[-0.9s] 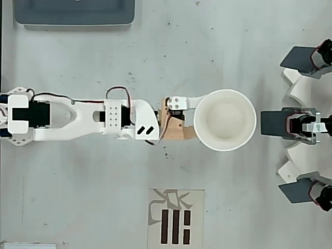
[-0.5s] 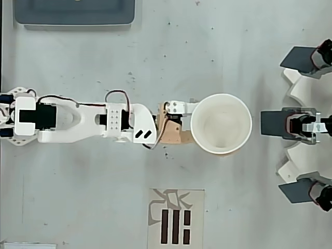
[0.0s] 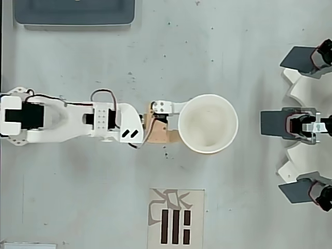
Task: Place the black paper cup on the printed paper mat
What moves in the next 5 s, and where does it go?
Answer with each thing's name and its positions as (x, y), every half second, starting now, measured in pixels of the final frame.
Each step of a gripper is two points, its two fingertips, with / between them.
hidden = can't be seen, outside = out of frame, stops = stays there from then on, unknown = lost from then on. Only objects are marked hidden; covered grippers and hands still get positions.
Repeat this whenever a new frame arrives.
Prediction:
black paper cup with white interior: (208, 124) (182, 124) (159, 126) (144, 159) (137, 195) (147, 224) (165, 230) (171, 234) (175, 234) stops
gripper: (209, 127)/(209, 125) (185, 127)/(185, 124) (164, 127)/(164, 125) (151, 155)/(152, 153) (140, 190)/(141, 188) (153, 223)/(154, 221) (170, 230)/(171, 229) (175, 237)/(175, 236) (177, 237)/(178, 236) (177, 239)/(190, 223) outside/(188, 226)

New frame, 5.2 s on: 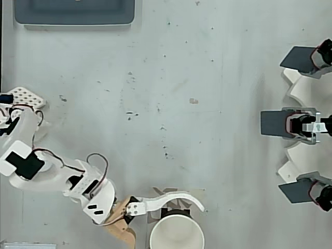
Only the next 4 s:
gripper: outside/(183, 222) (140, 239)/(162, 213) (139, 216)/(157, 189) (149, 176)/(156, 154) (158, 139)/(160, 121) (187, 132)/(188, 115) (215, 129)/(216, 115) (227, 129)/(227, 120) (228, 129)/(228, 123)

